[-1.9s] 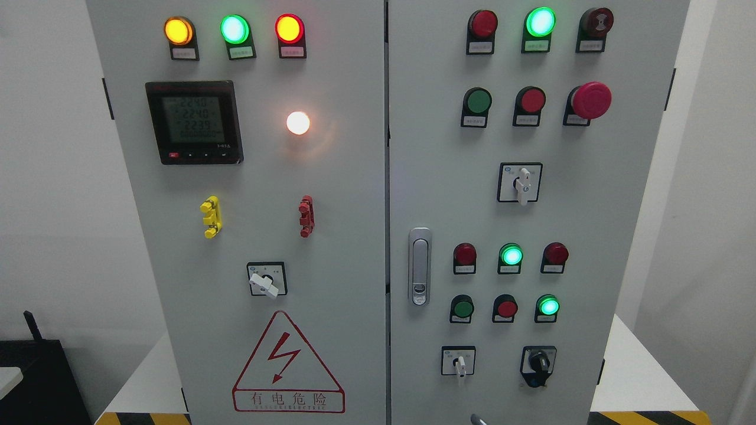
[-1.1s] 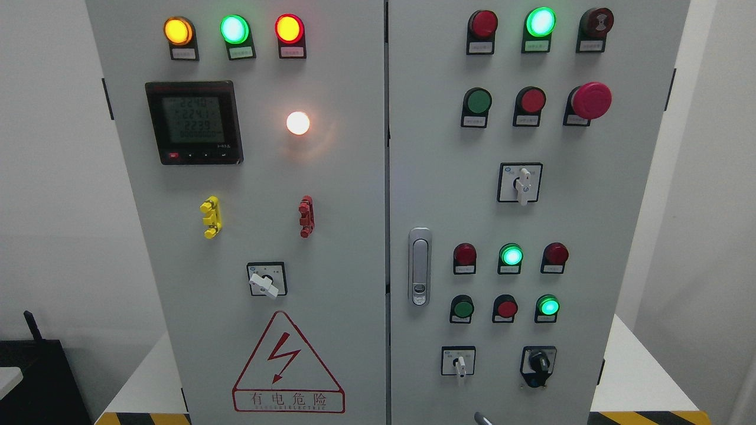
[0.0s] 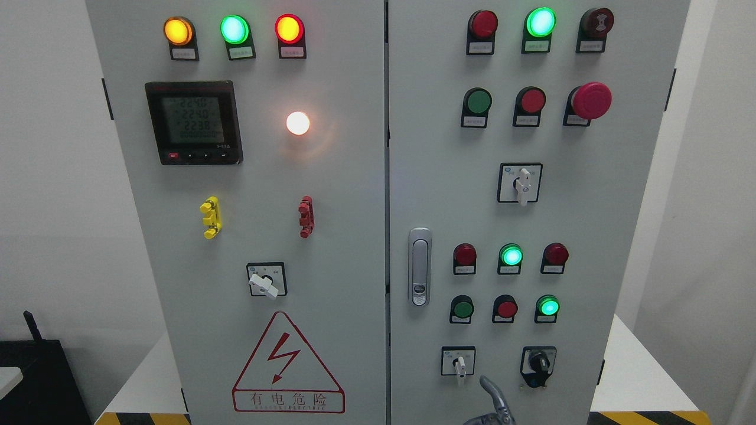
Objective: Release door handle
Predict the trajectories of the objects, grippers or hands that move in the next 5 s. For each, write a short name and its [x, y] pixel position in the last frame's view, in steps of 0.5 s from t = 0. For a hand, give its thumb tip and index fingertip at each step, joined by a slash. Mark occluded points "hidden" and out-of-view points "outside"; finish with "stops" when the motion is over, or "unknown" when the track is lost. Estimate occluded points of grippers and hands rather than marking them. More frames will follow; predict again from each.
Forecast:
grey five-fingered robot hand: [444, 424]/[483, 379] [417, 424]/[444, 367] [405, 410]/[432, 341] [399, 394]/[425, 323] [397, 378]/[422, 311] [396, 370]/[421, 304] [398, 367]/[422, 301] [399, 364]/[423, 298] [398, 361]/[423, 297] [397, 366]/[420, 299] [397, 369]/[420, 303]

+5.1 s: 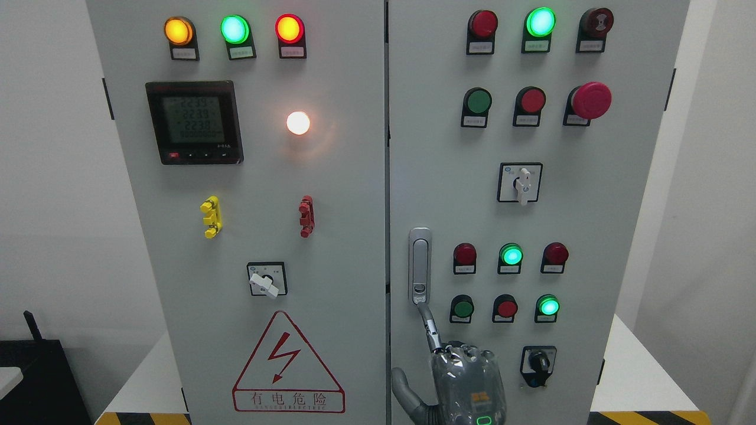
grey five-fingered robot hand: [397, 369]/[421, 303] [397, 371]/[421, 305] [397, 371]/[421, 305] [398, 362]/[423, 296] [393, 368]/[418, 302] [398, 368]/[417, 314] [399, 358]/[419, 338] [401, 351]/[430, 353] [401, 345]/[437, 355] [403, 334]/[440, 344] [408, 317]/[444, 329]

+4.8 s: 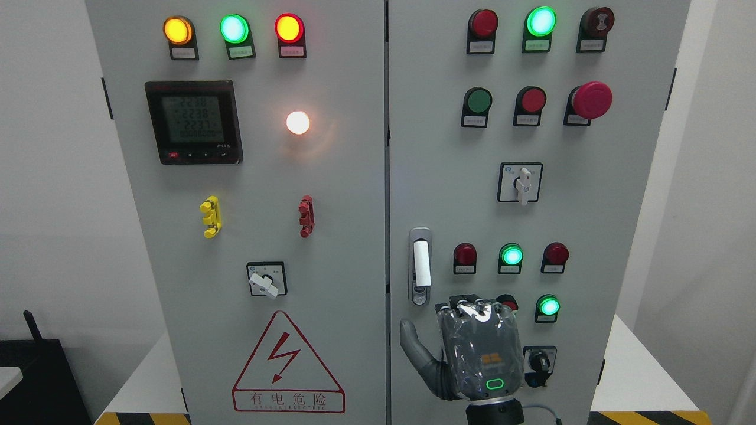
grey five-fingered robot hand: [406, 322]/[443, 333] [410, 310]/[446, 323] [414, 298]/[450, 314] [415, 294]/[452, 311] [415, 291]/[452, 309] stops

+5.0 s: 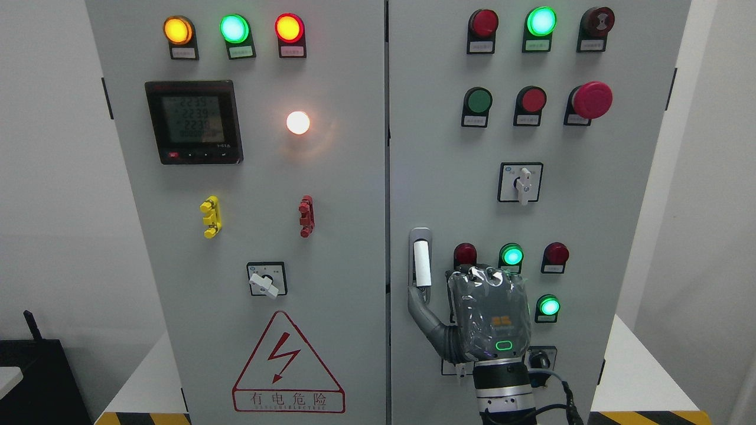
grey five-fingered robot hand: [413, 286]/[454, 305] [414, 286]/[454, 305] [415, 286]/[455, 305] [416, 285]/[457, 305] [419, 283]/[460, 304] [422, 282]/[464, 302] [426, 281]/[467, 301] [427, 280]/[469, 300] [430, 280]/[471, 300] [434, 280]/[475, 300] [437, 279]/[478, 298]

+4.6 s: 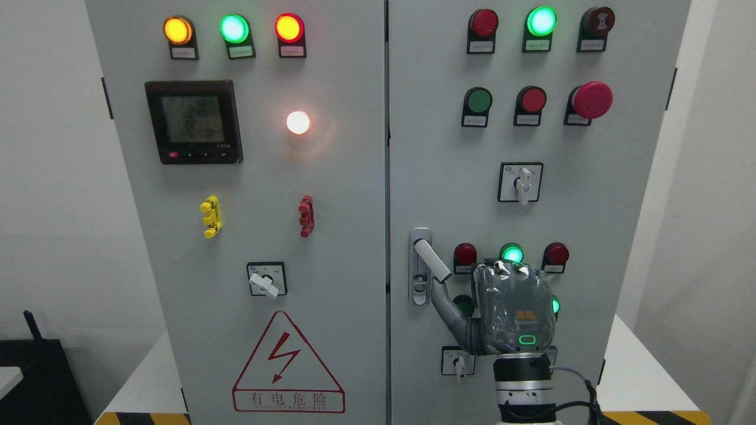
grey five-fingered robot hand: [435, 280]/[476, 300] [438, 278]/[479, 298] [442, 277]/[482, 296] [444, 274]/[484, 293] [447, 272]/[487, 290] [450, 271]/[490, 288] stops

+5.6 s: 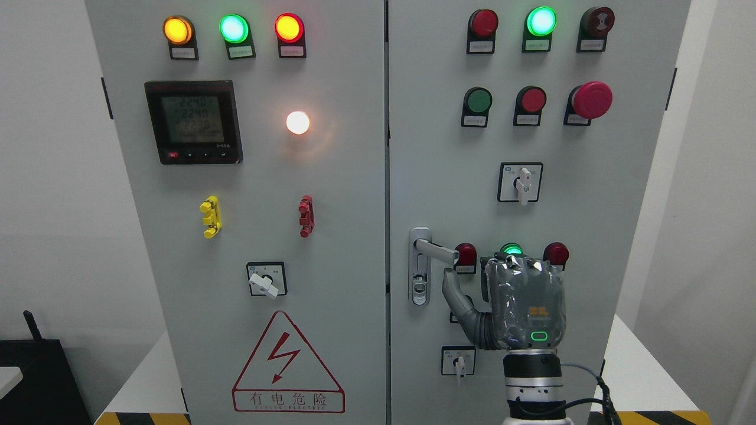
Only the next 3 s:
grey five-fingered robot hand: [449, 272]/[486, 296] [442, 279]/[481, 303] [462, 286]/[495, 294] [483, 297]/[506, 283] [500, 321]/[509, 270] [503, 336]/[518, 253] [503, 339]/[516, 255]

